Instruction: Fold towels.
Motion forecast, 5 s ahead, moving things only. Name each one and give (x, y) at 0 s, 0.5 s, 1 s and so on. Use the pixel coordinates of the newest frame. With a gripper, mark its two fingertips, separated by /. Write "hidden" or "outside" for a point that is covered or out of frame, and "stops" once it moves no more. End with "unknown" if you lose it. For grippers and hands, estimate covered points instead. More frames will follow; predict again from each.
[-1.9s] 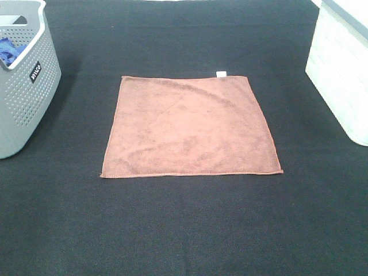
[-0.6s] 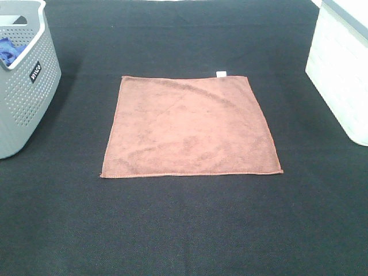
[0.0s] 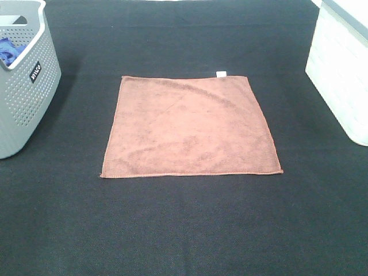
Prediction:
left gripper: outside outside outside outside outside outside (27, 154)/(0, 174) (74, 163)/(40, 183) (87, 152)/(57, 170) (98, 151)/(71, 169) (108, 151)/(83, 169)
right gripper: outside outside outside outside outside (351, 134)/(367, 151) (321, 155)/(359, 172) (288, 145)/(326, 163) (275, 138)/(309, 155) (266, 142)/(297, 157) (260, 142)/(290, 157)

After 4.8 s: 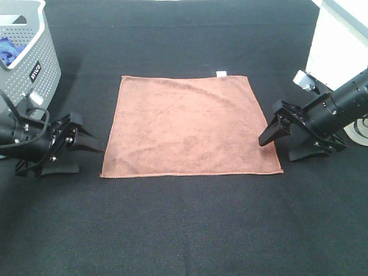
orange towel: (190, 128) (190, 128) (190, 128) (190, 128) (190, 127) (191, 128) (189, 140) (188, 152) (187, 151) (187, 130) (186, 116)
left gripper: (104, 151)/(79, 169) (114, 149)/(89, 168) (124, 148)/(99, 167) (127, 148)/(102, 166) (133, 151)/(115, 164) (129, 159)/(127, 162) (112, 174)/(109, 178) (94, 189)/(91, 193) (87, 182)/(83, 186) (98, 131)/(95, 134) (107, 97)/(105, 100)
right gripper: (260, 144)/(290, 159) (261, 140)/(291, 155) (262, 137)/(292, 152) (256, 136)/(285, 151) (246, 140)/(268, 150) (256, 148)/(259, 150) (264, 166)/(268, 168) (273, 184)/(277, 186) (274, 174)/(278, 177) (260, 124)/(263, 126) (249, 90)/(252, 92)

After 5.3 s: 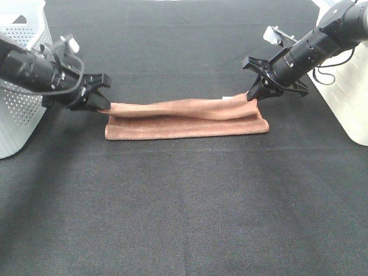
orange towel: (186, 119) (186, 120) (186, 120) (188, 120) (172, 114) (156, 108) (171, 112) (187, 116) (190, 115) stops
left gripper: (110, 107)/(108, 110) (125, 105)/(96, 119) (133, 110)/(99, 124) (135, 118)/(118, 124) (115, 101)/(112, 103) (111, 77)/(107, 79) (159, 86)/(155, 88) (207, 95)/(203, 97) (219, 64)/(198, 76) (196, 37)/(170, 55) (168, 25)/(145, 45)
right gripper: (248, 98)/(251, 99) (242, 96)/(267, 106) (254, 96)/(286, 105) (255, 97)/(286, 105) (255, 97)/(286, 105) (255, 97)/(286, 105) (255, 97)/(286, 105) (255, 97)/(286, 105) (245, 84)/(275, 94) (203, 82)/(228, 95) (178, 89)/(199, 105)

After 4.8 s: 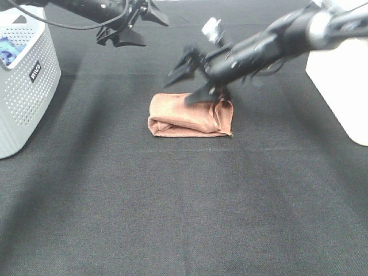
left gripper: (168, 24)/(145, 44) (168, 26)/(145, 46) (164, 13)/(140, 28) outside outside outside outside outside outside outside outside
right gripper: (165, 85)/(186, 102) (197, 95)/(219, 110) (225, 86)/(252, 97) (264, 41)/(300, 49) (319, 32)/(348, 39) outside outside outside outside outside outside

